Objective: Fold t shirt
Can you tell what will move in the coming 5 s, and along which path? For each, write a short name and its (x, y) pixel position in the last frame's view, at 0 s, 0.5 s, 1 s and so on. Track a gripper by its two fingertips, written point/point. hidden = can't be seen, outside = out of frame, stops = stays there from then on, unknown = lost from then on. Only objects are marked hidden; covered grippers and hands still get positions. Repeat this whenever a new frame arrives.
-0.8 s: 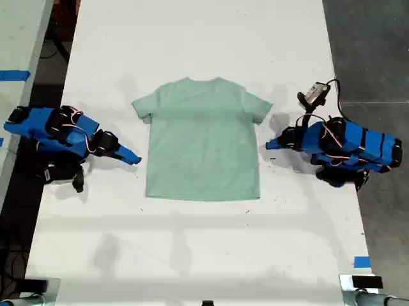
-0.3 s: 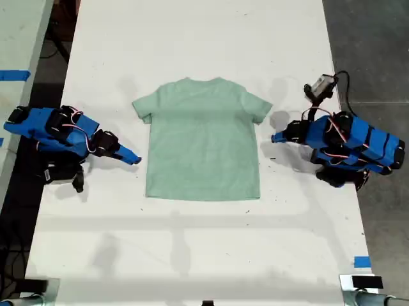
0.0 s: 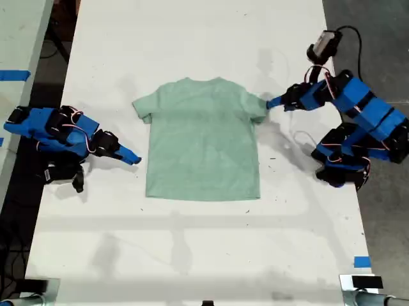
robot's right gripper: (281, 107)/(293, 111) (273, 106)/(285, 108) (268, 103)/(270, 104) (232, 103)/(234, 103) (217, 132)/(225, 127) (256, 83)/(258, 83) (272, 139)/(273, 139) (271, 152)/(272, 153) stops

